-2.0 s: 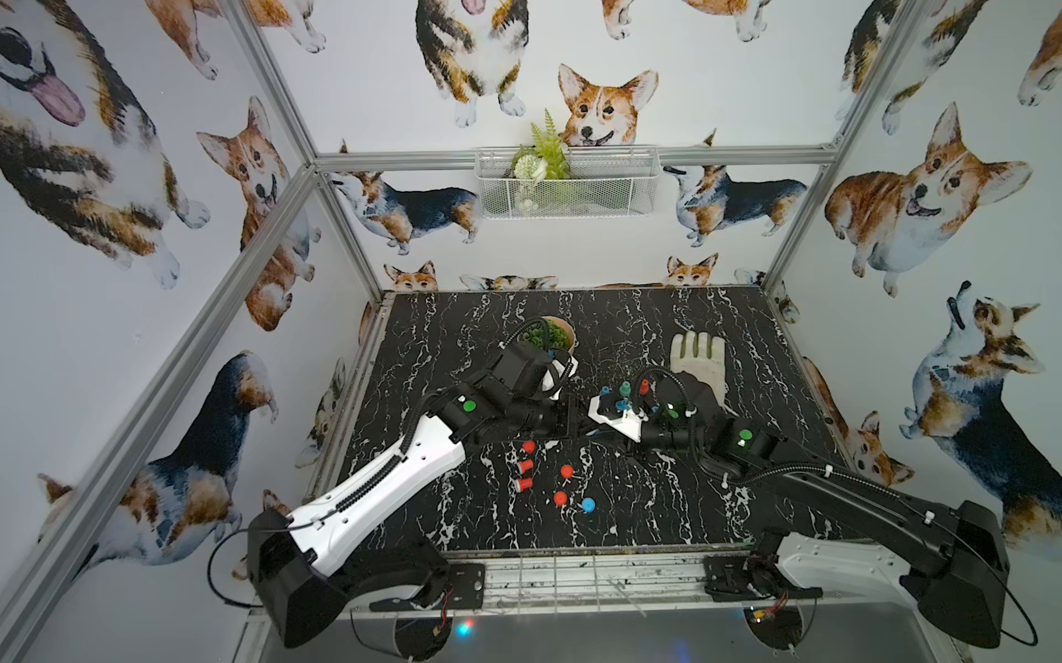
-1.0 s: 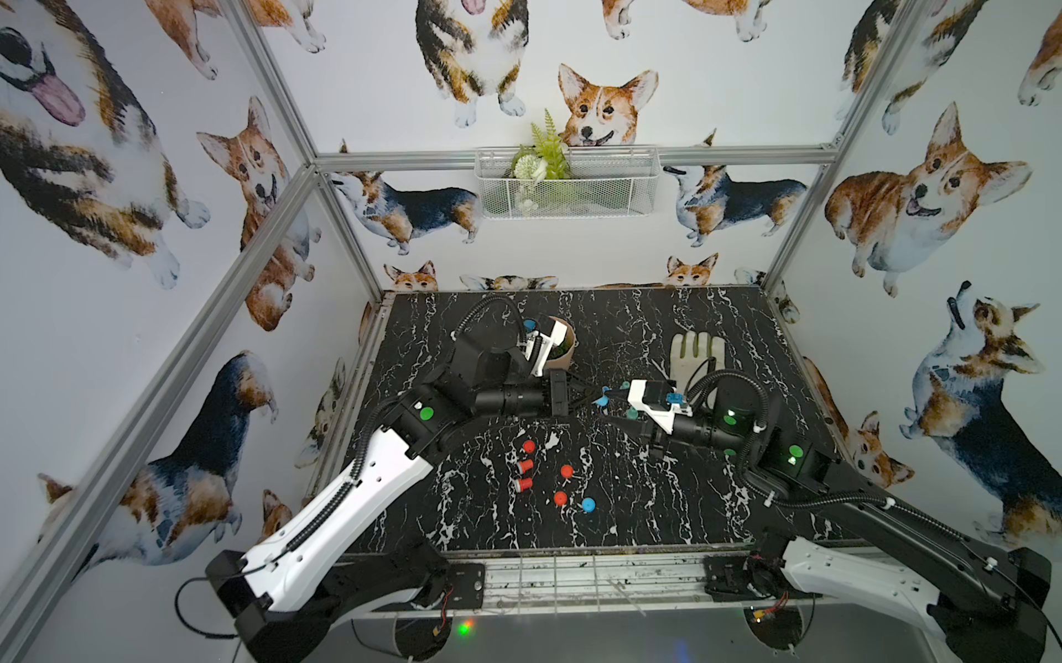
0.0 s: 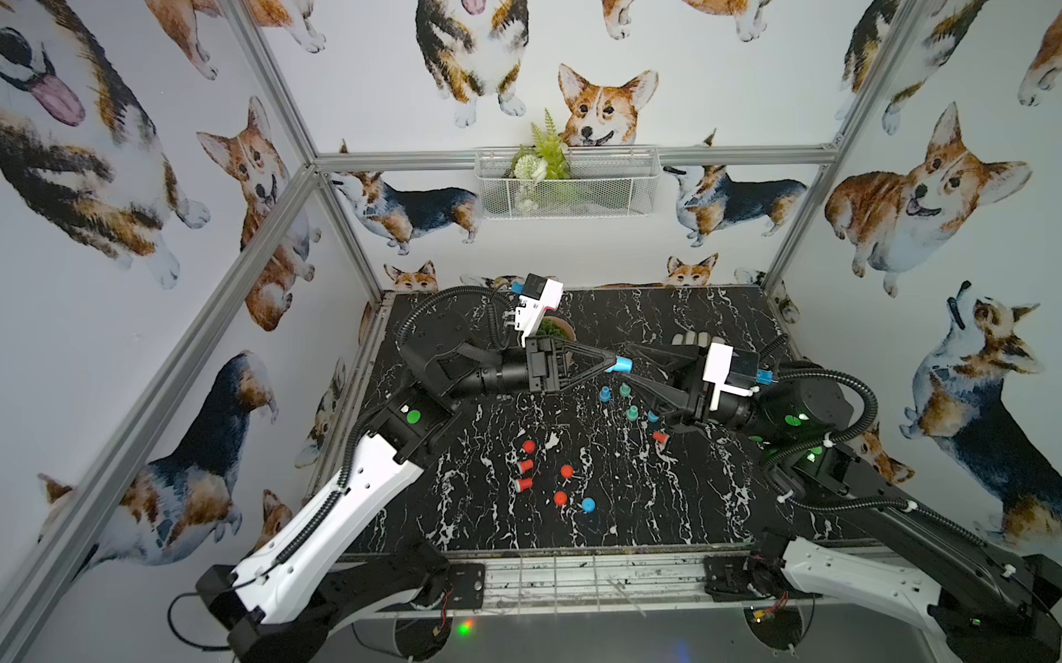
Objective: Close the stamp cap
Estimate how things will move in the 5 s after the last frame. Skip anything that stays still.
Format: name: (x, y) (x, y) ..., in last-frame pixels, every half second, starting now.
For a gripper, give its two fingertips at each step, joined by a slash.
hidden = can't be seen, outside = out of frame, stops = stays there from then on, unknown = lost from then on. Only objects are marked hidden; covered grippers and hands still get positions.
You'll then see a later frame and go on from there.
blue stamp: (621, 363) (621, 362) (621, 361) (618, 361) (613, 359) (607, 403) hidden hidden hidden hidden hidden
left gripper: (617, 356)/(616, 366) (617, 355)/(616, 365) (616, 355)/(614, 365) (614, 355)/(613, 365) (570, 347)/(563, 363) (521, 360)/(518, 380) (490, 377)/(490, 399) stops
right gripper: (622, 345)/(621, 378) (618, 346)/(615, 372) (616, 348)/(613, 370) (616, 353)/(614, 368) (616, 353)/(613, 365) (609, 399)/(607, 410) (608, 460)/(611, 468) (594, 485)/(600, 492) (584, 499)/(592, 504) stops

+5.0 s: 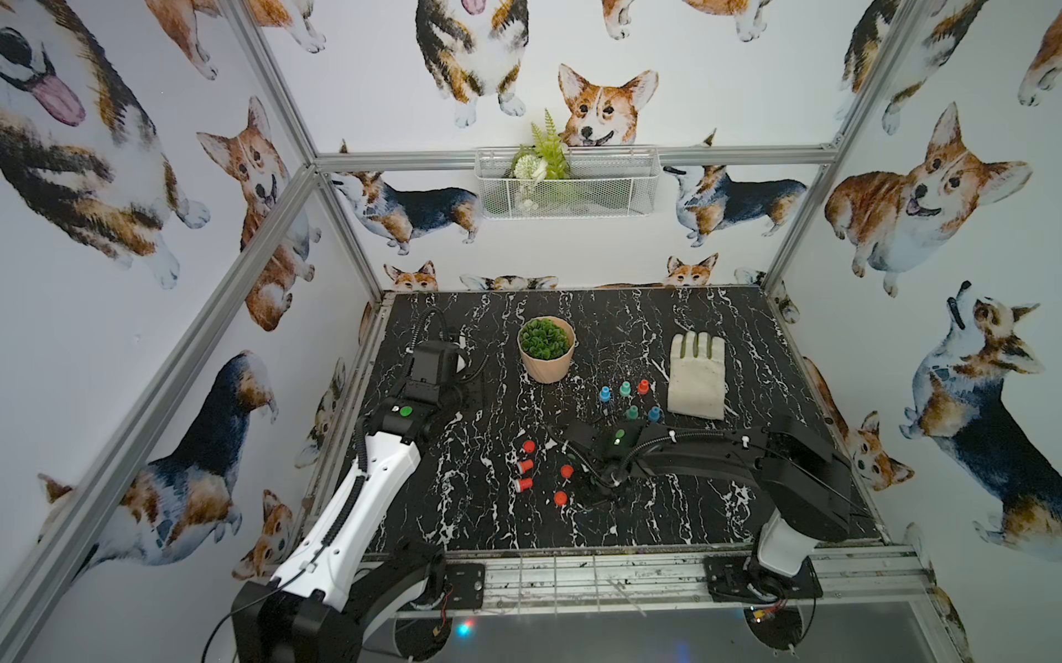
right gripper: (584, 499)/(592, 504) (583, 499)/(591, 504) (582, 507)/(591, 511) (605, 483)/(614, 486) (620, 436)/(630, 436) (615, 417)/(627, 416) (608, 416)/(620, 415) (606, 415)/(617, 413) (606, 415)/(617, 414) (603, 418)/(620, 414) (610, 417)/(630, 413)

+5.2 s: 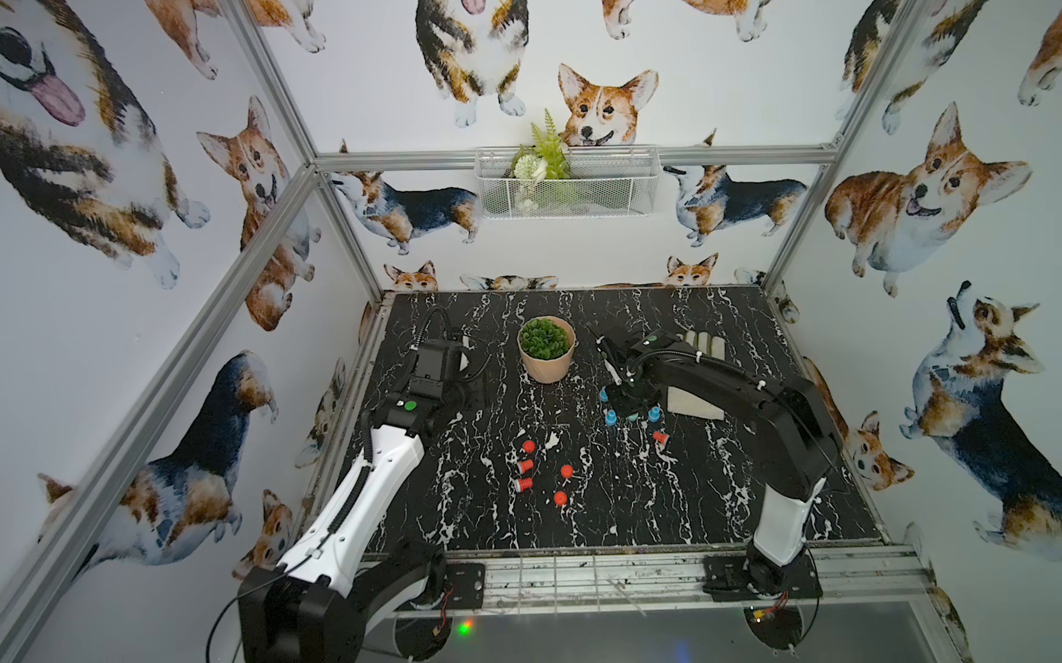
red stamp: (660, 438) hidden (660, 438) (660, 444) (660, 450) (660, 454) (659, 455) (659, 456) (636, 418) (608, 377) (591, 350)
left gripper: (488, 380)/(488, 403) (488, 380)/(488, 403) (488, 380)/(488, 403) (488, 380)/(488, 403) (488, 380)/(488, 403) (488, 380)/(488, 403) (488, 380)/(488, 403) (488, 380)/(488, 403) (499, 371)/(500, 394) (530, 354)/(533, 375) (564, 340)/(568, 359)
right gripper: (614, 416)/(634, 413) (644, 439)/(667, 433) (649, 441)/(670, 434) (649, 446)/(670, 439) (650, 451)/(669, 444) (651, 455)/(668, 448) (651, 456)/(666, 450) (652, 457)/(664, 452) (633, 415)/(641, 418) (609, 371)/(614, 380) (593, 344)/(597, 354)

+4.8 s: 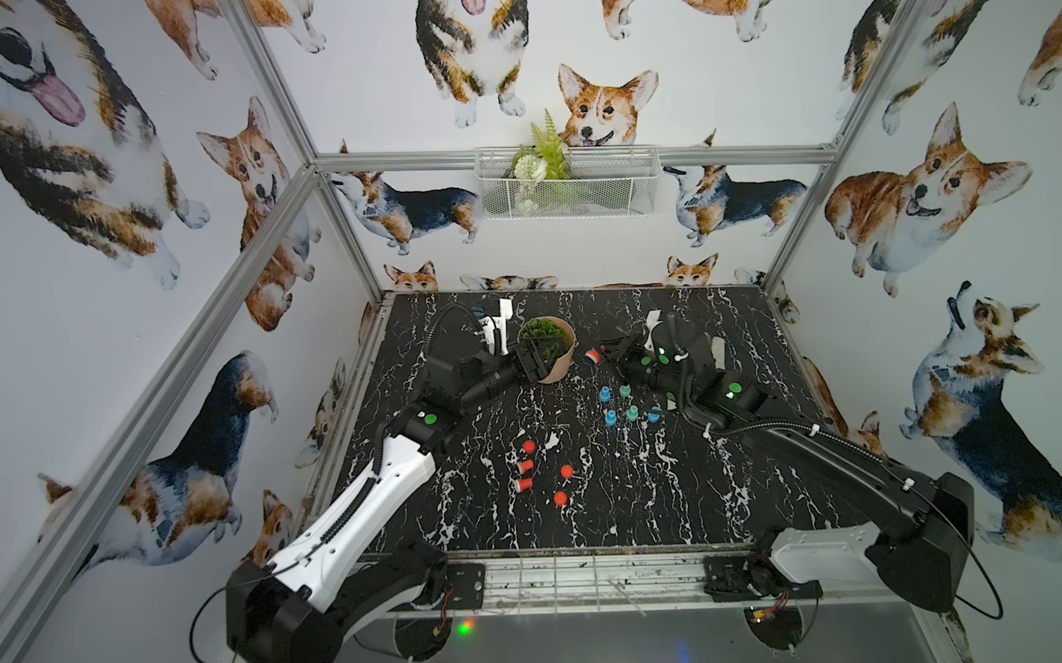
red stamp: (594, 356) (587, 341) (587, 337) (586, 335) (585, 331) (592, 349) (599, 378) (601, 391) (601, 393) (594, 398) (588, 404)
left gripper: (554, 343)/(559, 363) (578, 336)/(581, 352) (588, 333)/(590, 346) (588, 332)/(589, 341) (584, 329)/(586, 338) (588, 346)/(589, 355) (594, 375)/(592, 383) (594, 388)/(592, 396) (594, 390)/(592, 399) (580, 381)/(577, 392) (565, 372)/(562, 384)
right gripper: (596, 350)/(601, 360) (589, 335)/(591, 344) (589, 330)/(590, 340) (590, 327)/(592, 341) (608, 328)/(610, 341) (632, 338)/(631, 357) (634, 365)/(631, 396) (604, 380)/(602, 413) (597, 385)/(596, 406) (595, 391)/(593, 410) (592, 398)/(590, 413)

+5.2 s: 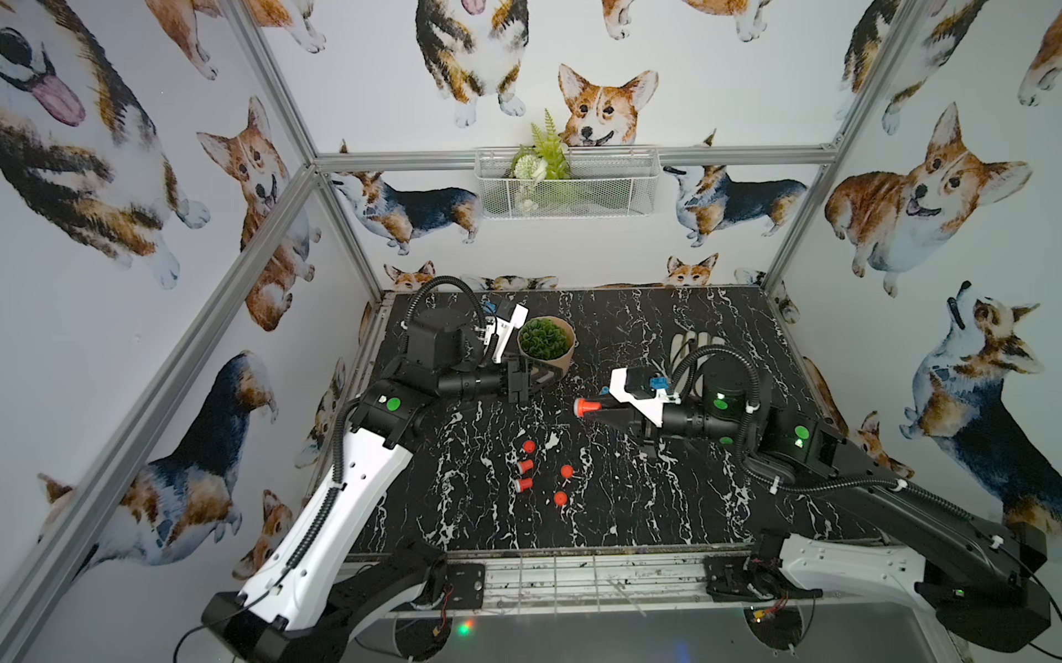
red stamp: (586, 406) (580, 417) (574, 441) (568, 464) (567, 465) (566, 465) (566, 466) hidden hidden (652, 443) (660, 438)
red stamp cap: (566, 471) (566, 471) (566, 471) (566, 471) (566, 471) (566, 471) (566, 471) hidden hidden (652, 446) (660, 441)
left gripper: (559, 368)/(556, 381) (506, 364)/(506, 384) (490, 369)/(490, 391) (475, 375)/(475, 398) stops
right gripper: (591, 401)/(589, 414) (582, 413)/(581, 423) (572, 438)/(577, 444) (563, 462)/(573, 464) (562, 463)/(573, 465) (561, 464)/(573, 465) (561, 466)/(573, 467) (561, 466)/(573, 468) (593, 457)/(605, 457) (645, 443)/(659, 439) (654, 438)/(667, 436)

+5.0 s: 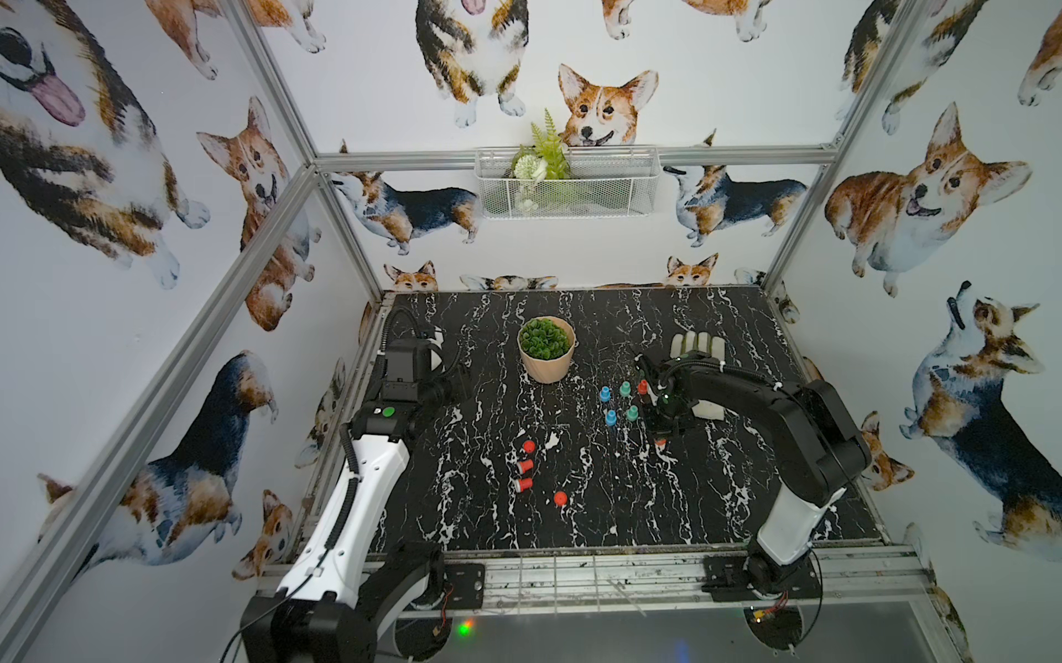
right gripper: (654, 438)/(667, 436) (654, 438)/(667, 436) (651, 432)/(670, 429) (641, 431)/(659, 424) (616, 454)/(629, 441) (580, 477)/(588, 461) (543, 492)/(546, 474) stops

